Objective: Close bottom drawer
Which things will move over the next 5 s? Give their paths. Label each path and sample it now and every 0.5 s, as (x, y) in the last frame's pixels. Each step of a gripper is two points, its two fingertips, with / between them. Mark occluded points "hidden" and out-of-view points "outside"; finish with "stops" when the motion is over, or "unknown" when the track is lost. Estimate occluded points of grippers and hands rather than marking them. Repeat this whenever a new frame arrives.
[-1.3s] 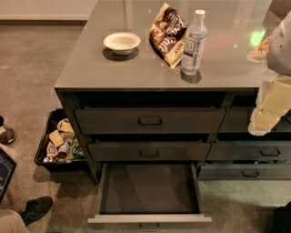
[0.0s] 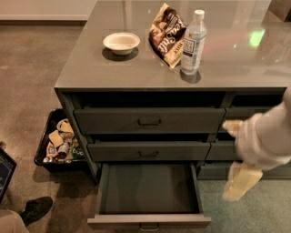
robot gripper with yellow fingers: (224, 124)/(229, 198) (211, 159)/(213, 223) (202, 180)/(202, 231) (198, 189)/(197, 231) (199, 188)/(198, 231) (198, 193)/(197, 231) (194, 208)/(194, 231) (190, 224)/(190, 231) (185, 231)/(186, 231) (181, 228)/(181, 231) (177, 223)/(178, 226)

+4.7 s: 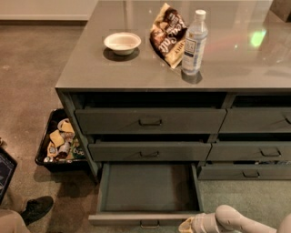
gray drawer with metal handle: (150, 194) (149, 189) (149, 185) (149, 181) (149, 176) (149, 174) (149, 168) (149, 168) (149, 167) (149, 162) (149, 159)
robot gripper with yellow fingers: (179, 227)/(180, 230) (177, 222)/(178, 225) (176, 217)/(177, 220) (174, 210)/(175, 213) (172, 206)/(173, 209) (166, 196)/(167, 200) (164, 191)/(165, 194) (164, 189)/(165, 192) (165, 187)/(165, 189) (163, 178)/(164, 181) (160, 171)/(161, 173)

